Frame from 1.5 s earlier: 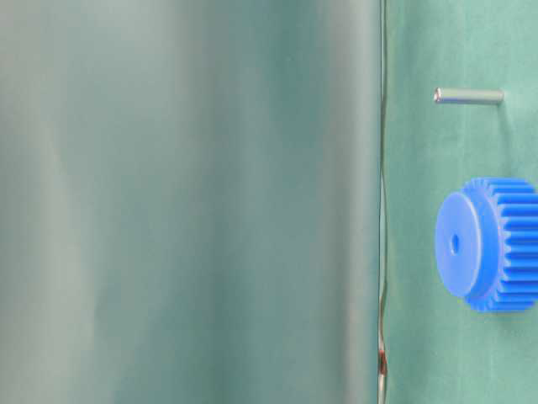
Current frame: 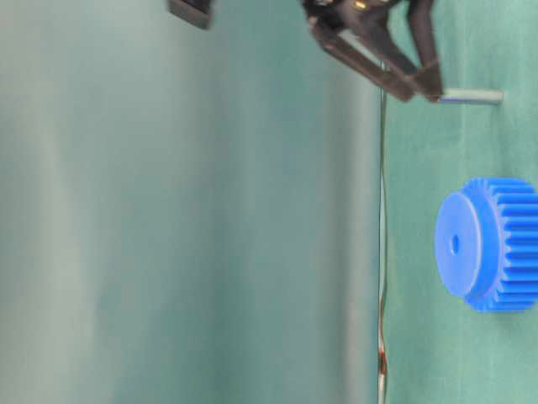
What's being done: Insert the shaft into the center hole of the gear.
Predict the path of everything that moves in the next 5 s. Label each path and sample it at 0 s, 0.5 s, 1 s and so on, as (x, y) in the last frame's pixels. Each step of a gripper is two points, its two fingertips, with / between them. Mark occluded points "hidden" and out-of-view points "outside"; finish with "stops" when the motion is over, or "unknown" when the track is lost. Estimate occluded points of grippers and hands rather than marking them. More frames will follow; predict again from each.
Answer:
metal shaft: (469, 96) (469, 96) (469, 98) (447, 131) (420, 171) (414, 205) (423, 233) (424, 243) (421, 241) stops
black robot gripper: (435, 99)/(406, 99) (452, 100)/(434, 100) (453, 102)/(444, 100) (430, 134)/(423, 132) (401, 174)/(395, 171) (396, 208)/(390, 205) (405, 239)/(399, 235) (406, 250)/(401, 246) (403, 249)/(397, 244) stops

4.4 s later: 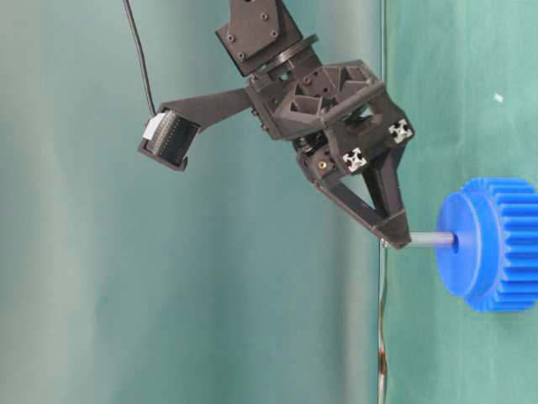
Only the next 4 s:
metal shaft: (418, 240) (418, 243) (419, 245) (419, 247) (445, 245) (462, 242) (465, 242) (473, 242) (475, 242)
black robot gripper: (400, 247)/(394, 243) (401, 251)/(395, 247) (401, 253)/(395, 249) (402, 255)/(396, 251) (429, 251)/(423, 247) (447, 248)/(441, 244) (451, 247)/(445, 243) (451, 247)/(443, 243) (422, 257)/(399, 242)

